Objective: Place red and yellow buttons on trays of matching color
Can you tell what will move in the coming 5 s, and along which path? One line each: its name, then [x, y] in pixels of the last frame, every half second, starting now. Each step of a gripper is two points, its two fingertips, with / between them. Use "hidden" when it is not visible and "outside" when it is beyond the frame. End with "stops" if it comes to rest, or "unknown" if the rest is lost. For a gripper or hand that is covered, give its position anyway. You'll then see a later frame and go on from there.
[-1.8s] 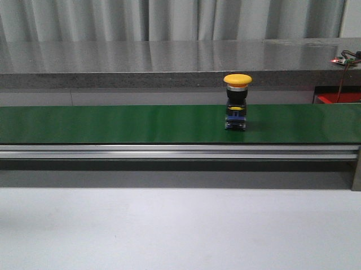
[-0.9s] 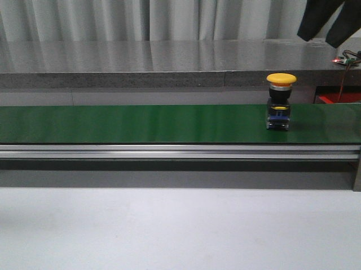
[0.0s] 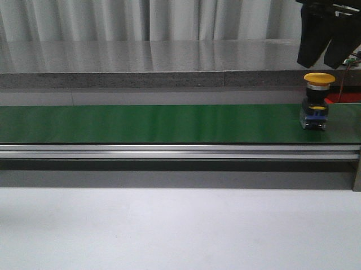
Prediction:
yellow push button: [317, 102] [338, 101] hidden hidden hidden hidden hidden hidden hidden hidden hidden
robot's right gripper: [300, 60]/[323, 63] [320, 83]/[343, 82] [337, 91]/[355, 90] outside outside stops

